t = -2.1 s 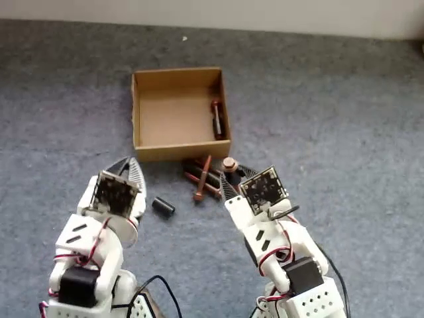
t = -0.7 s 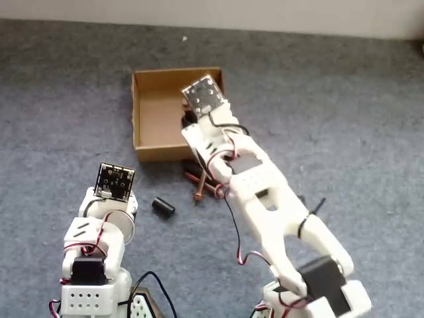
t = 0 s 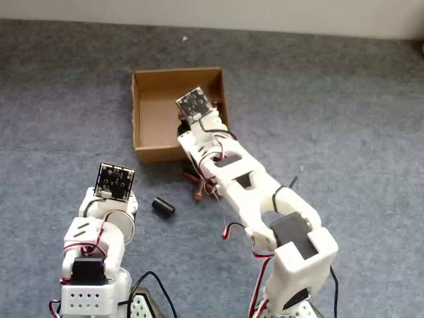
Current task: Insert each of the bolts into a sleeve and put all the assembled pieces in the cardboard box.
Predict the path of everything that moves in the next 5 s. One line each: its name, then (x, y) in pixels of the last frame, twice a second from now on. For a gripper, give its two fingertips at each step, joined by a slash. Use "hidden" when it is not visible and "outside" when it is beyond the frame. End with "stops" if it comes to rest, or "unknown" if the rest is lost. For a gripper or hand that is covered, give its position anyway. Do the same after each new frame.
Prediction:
copper bolt with black sleeve: (184, 125) (189, 126) (194, 127) (197, 128) (197, 128) (197, 128) (197, 128) hidden (197, 128) stops
black sleeve: (163, 207) (163, 207) (163, 207) (163, 207) hidden hidden hidden hidden (244, 172) (275, 159) (288, 156)
left gripper: (117, 182)/(123, 183) (111, 183)/(118, 183) (105, 183)/(112, 183) (100, 184)/(107, 184) (98, 184)/(105, 184) (96, 185)/(103, 185) (96, 185)/(103, 185) (96, 185)/(103, 185) (97, 184)/(104, 184) (120, 176)/(128, 177) (158, 168)/(167, 173)
right gripper: (178, 130)/(191, 123) (185, 130)/(200, 122) (191, 130)/(208, 122) (193, 137)/(211, 128) (176, 171)/(192, 161) (160, 205)/(173, 194) (162, 201)/(174, 191) (187, 181)/(198, 173) (230, 174)/(242, 168) (269, 162)/(283, 159) (282, 158)/(295, 157)

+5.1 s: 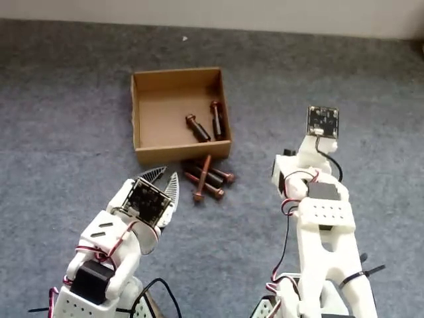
copper bolt: (203, 179) (203, 179) (203, 179) (203, 179) (203, 179) (203, 179) (188, 183) (174, 189) (172, 191) (172, 191) (176, 188)
copper bolt: (205, 185) (205, 185) (205, 185) (205, 185) (205, 185) (205, 185) (201, 191) (195, 197) (193, 198) (193, 198) (197, 196)
copper bolt: (215, 172) (215, 172) (215, 172) (215, 172) (215, 172) (215, 172) (212, 177) (209, 180) (209, 180) (209, 180) hidden
black sleeve: (212, 179) (212, 179) (212, 179) hidden (212, 179) (212, 179) (208, 184) (205, 187) stops
black sleeve: (193, 169) (193, 169) (193, 169) hidden hidden hidden (188, 177) (186, 178) (184, 178) (184, 178) hidden
left gripper: (166, 167)/(176, 172) (173, 164)/(183, 170) (185, 158)/(196, 165) (197, 161)/(208, 169) (193, 164)/(206, 172) (195, 168)/(209, 176) (190, 169)/(206, 178) (173, 167)/(188, 174) (159, 168)/(169, 178) (154, 170)/(156, 185) (171, 175)/(170, 190)

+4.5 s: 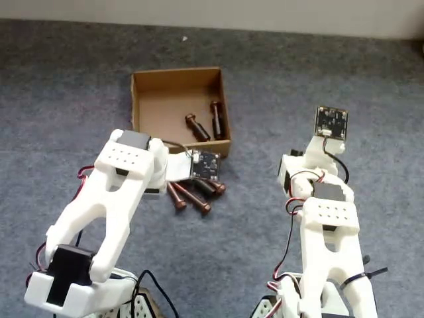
black sleeve: (296, 156) (296, 156) (296, 156) (296, 156) (296, 156) (296, 156) (296, 156) (296, 158) (281, 163) (244, 172) (207, 180)
copper bolt: (172, 191) (176, 188) (179, 186) (180, 185) (184, 183) (187, 180) hidden hidden hidden hidden (165, 140)
copper bolt: (193, 198) (197, 196) (199, 195) (199, 194) (202, 191) (204, 189) (202, 191) stops
copper bolt: (209, 180) hidden hidden (210, 180) (211, 178) (213, 174) hidden hidden (214, 173) stops
left gripper: (154, 170)/(156, 185) (171, 175)/(170, 190) (181, 178)/(178, 193) (183, 178)/(180, 193) (188, 177)/(184, 191) (192, 179)/(189, 188) (195, 183)/(193, 191) (187, 176)/(188, 183) (169, 157)/(175, 162) (161, 142)/(171, 143) (152, 127)/(168, 125)
right gripper: (290, 158)/(303, 158) (290, 158)/(303, 158) (290, 158)/(303, 158) (290, 158)/(303, 158) (290, 158)/(303, 158) (290, 158)/(303, 158) (290, 158)/(303, 158) (290, 159)/(303, 159) (274, 165)/(288, 163) (235, 174)/(250, 168) (197, 183)/(213, 172)

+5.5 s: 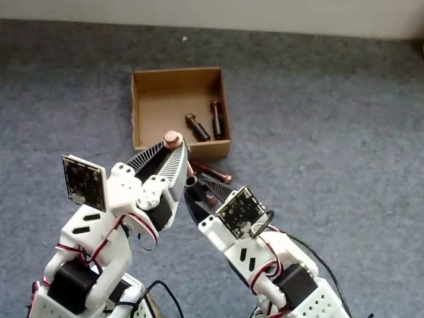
copper bolt with black sleeve: (197, 128) (197, 128) (197, 128) (197, 128) (197, 128) (197, 128) (197, 128) (197, 128) (195, 129) (185, 136) (180, 139)
black sleeve: (195, 188) (197, 185) (202, 184) (216, 178) (229, 173) (242, 168) (233, 144) (214, 114) (203, 115) (206, 120) (207, 123)
copper bolt: (181, 154) (181, 156) (190, 160) (208, 162) (225, 164) (243, 166) (233, 142) (214, 112) (203, 116) (206, 123) (207, 125)
left gripper: (168, 141)/(184, 140) (169, 144)/(184, 143) (179, 148)/(194, 149) (156, 153)/(174, 152) (132, 157)/(154, 155) (109, 162)/(134, 158) (113, 168)/(128, 167) (114, 171)/(126, 171) stops
right gripper: (185, 191)/(199, 179) (187, 187)/(201, 175) (192, 186)/(205, 174) (205, 180)/(220, 170) (219, 173)/(235, 165) (232, 166)/(250, 160) (222, 142)/(240, 137) (206, 115)/(222, 109) (197, 120)/(211, 113) (201, 133)/(218, 124) (201, 165)/(219, 154)

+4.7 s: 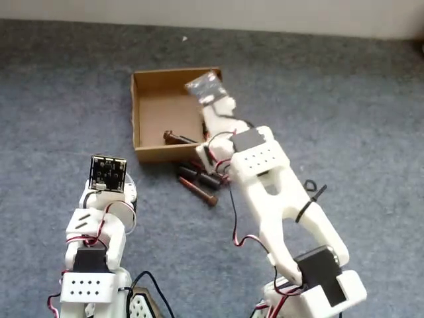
copper bolt: (200, 192) (200, 192) (200, 192) (196, 196) (190, 201) stops
black sleeve: (209, 181) hidden hidden hidden hidden hidden hidden (278, 166) (291, 166) (294, 166) (297, 166)
left gripper: (114, 171)/(126, 171) (114, 171)/(126, 171) (114, 171)/(126, 171) (114, 171)/(126, 171) (114, 171)/(126, 171) (115, 171)/(127, 172) (121, 169)/(134, 173) (128, 167)/(143, 174) (141, 166)/(151, 182) (168, 177)/(168, 195) (188, 187)/(183, 204)
right gripper: (202, 138)/(221, 129) (200, 183)/(217, 170) (198, 176)/(215, 164) (203, 183)/(217, 172) (206, 181)/(217, 171) (219, 178)/(231, 170) (245, 177)/(258, 172) (267, 171)/(281, 168) (284, 169)/(298, 168) (287, 168)/(302, 168) (290, 168)/(304, 168)

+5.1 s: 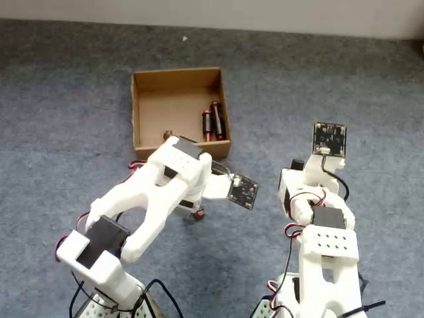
copper bolt: (190, 201) (190, 201) hidden hidden hidden (178, 154) (184, 153) (194, 156) (201, 162) (207, 167) (217, 171)
black sleeve: (297, 166) (297, 166) (297, 166) (297, 166) (297, 166) (277, 167) (242, 176) (215, 184) (209, 185) (213, 183) (221, 180)
left gripper: (192, 189)/(185, 205) (194, 198)/(189, 206) (196, 195)/(193, 203) (192, 177)/(195, 185) (187, 167)/(193, 174) (176, 151)/(188, 155) (174, 140)/(191, 141) (182, 144)/(199, 145) (189, 149)/(206, 152) (195, 153)/(213, 156) (196, 151)/(213, 155)
right gripper: (290, 168)/(305, 168) (290, 168)/(305, 168) (290, 168)/(305, 168) (290, 168)/(305, 168) (288, 167)/(304, 168) (268, 166)/(286, 166) (232, 176)/(249, 170) (205, 187)/(221, 176) (199, 190)/(215, 176) (203, 189)/(218, 173) (211, 185)/(226, 170)

